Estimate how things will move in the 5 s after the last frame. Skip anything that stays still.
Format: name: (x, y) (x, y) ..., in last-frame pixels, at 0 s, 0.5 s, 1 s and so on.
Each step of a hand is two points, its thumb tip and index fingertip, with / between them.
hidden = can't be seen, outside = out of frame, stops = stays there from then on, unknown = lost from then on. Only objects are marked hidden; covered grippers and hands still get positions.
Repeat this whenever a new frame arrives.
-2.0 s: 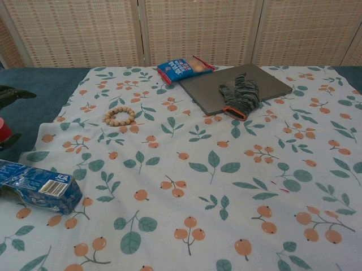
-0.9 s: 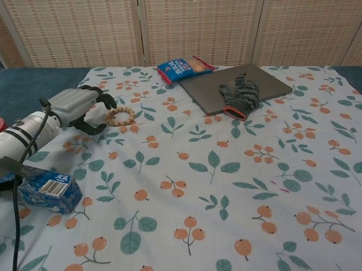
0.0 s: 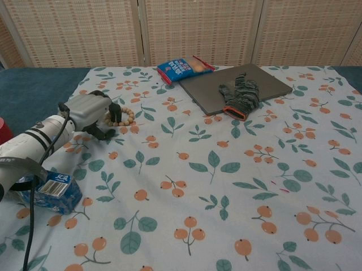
wooden bead bracelet: (119, 116) (120, 117) (119, 117) (117, 117) (113, 119) (105, 120) (96, 104) (93, 98) (100, 96) (116, 76) (122, 70)
left robot hand: (114, 132)/(119, 121) (112, 126)/(117, 119) (113, 128)/(117, 121) (111, 129)/(114, 122) (109, 130)/(111, 123) (100, 128)/(102, 121) (104, 102)/(104, 96) (99, 92)/(98, 87) (100, 84)/(102, 83) (109, 59)/(118, 64) (112, 54)/(127, 55)

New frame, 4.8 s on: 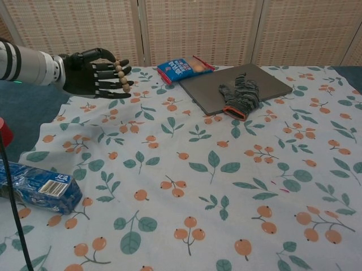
wooden bead bracelet: (122, 76) (122, 62) (117, 54) (110, 63) (115, 86) (122, 99) (123, 100) (128, 103) (130, 103) (128, 108) (126, 115)
left robot hand: (114, 60)/(128, 62) (109, 45)/(125, 46) (101, 38)/(116, 38) (96, 45)/(106, 49) (108, 62)/(112, 77) (117, 83)/(120, 89) (117, 86)/(124, 90) (124, 91)/(132, 95) (126, 94)/(136, 98) (123, 103)/(137, 105) (120, 113)/(136, 113)

